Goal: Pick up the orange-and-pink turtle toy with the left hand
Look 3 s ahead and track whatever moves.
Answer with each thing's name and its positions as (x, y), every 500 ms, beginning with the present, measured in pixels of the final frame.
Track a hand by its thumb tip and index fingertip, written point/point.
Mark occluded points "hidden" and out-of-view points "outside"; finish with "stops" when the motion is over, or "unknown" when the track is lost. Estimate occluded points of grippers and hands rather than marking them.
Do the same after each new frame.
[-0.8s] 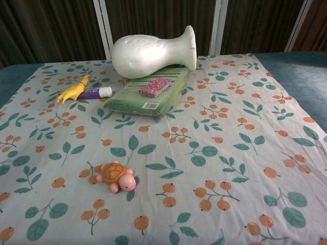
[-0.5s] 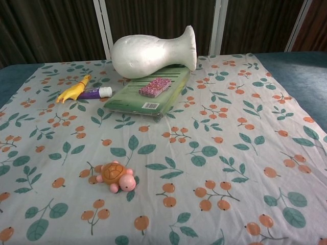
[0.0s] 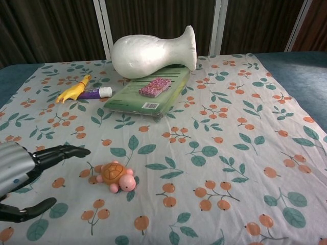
orange-and-pink turtle toy: (117, 177) (117, 177) (112, 171) (111, 169) (108, 166) (104, 164) (103, 166)
left robot hand: (55, 200)/(89, 152) (98, 191)/(127, 159) (108, 177)/(119, 162) (108, 173)/(115, 162) (107, 171)/(112, 160) (105, 170)/(109, 159) (104, 173)/(108, 161)

